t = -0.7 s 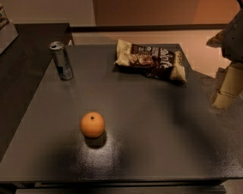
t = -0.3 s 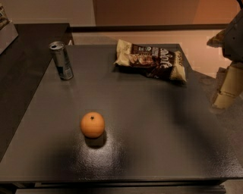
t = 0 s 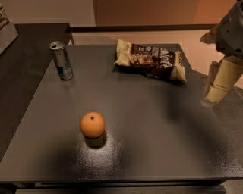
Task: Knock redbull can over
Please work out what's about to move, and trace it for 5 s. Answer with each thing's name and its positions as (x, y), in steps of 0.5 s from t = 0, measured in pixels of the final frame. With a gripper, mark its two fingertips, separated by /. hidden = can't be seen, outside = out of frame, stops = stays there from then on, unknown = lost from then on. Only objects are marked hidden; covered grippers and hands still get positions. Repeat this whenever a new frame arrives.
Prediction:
robot gripper: (207, 104)/(201, 40) (185, 93)/(186, 36) (159, 84)/(168, 31) (134, 76)/(148, 26) (112, 69)/(129, 21) (91, 63)/(112, 22) (75, 64)/(96, 28) (65, 66)/(84, 34) (60, 67)/(78, 37) (55, 68)/(72, 40) (54, 66)/(69, 42)

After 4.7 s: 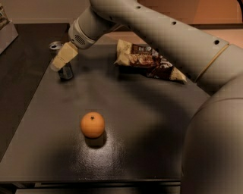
silver and blue Red Bull can: (62, 61) (62, 60) (63, 58) (65, 56) (76, 53) (91, 60) (105, 67) (109, 73) (109, 77) (108, 78) (106, 79)
robot gripper: (54, 69)/(70, 41) (55, 64)/(68, 43) (56, 60)/(65, 45) (59, 55)/(66, 45) (69, 53)/(76, 42) (85, 61)/(91, 50) (100, 70)/(104, 58) (106, 78)/(107, 65) (108, 84)/(107, 70) (107, 86)/(106, 72) (106, 88)/(104, 73)

